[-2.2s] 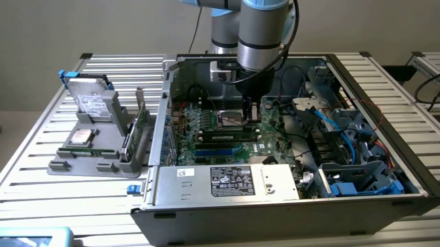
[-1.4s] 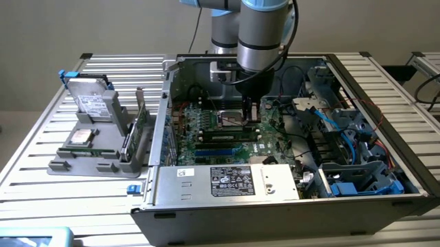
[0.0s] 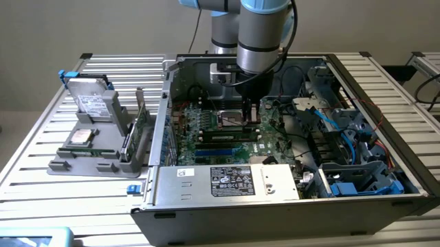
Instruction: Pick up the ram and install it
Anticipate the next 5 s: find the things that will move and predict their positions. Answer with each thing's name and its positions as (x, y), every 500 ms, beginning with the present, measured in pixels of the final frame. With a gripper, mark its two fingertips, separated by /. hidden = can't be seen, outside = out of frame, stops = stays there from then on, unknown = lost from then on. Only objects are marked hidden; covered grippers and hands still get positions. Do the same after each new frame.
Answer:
gripper: (246, 133)/(246, 133) (246, 133)/(246, 133) (246, 133)/(246, 134) (246, 134)/(246, 134) (246, 134)/(246, 134) (244, 131)/(244, 131) (236, 131)/(236, 131) (228, 131)/(228, 131) (226, 131)/(226, 132) stops

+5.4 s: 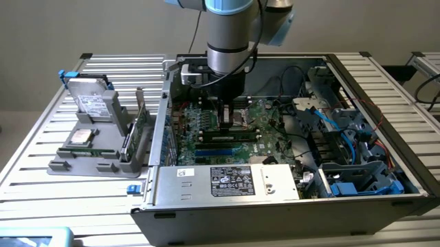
gripper: (224, 133)/(224, 134) (224, 134)/(224, 134) (225, 130)/(225, 130) (228, 129)/(228, 129) stops

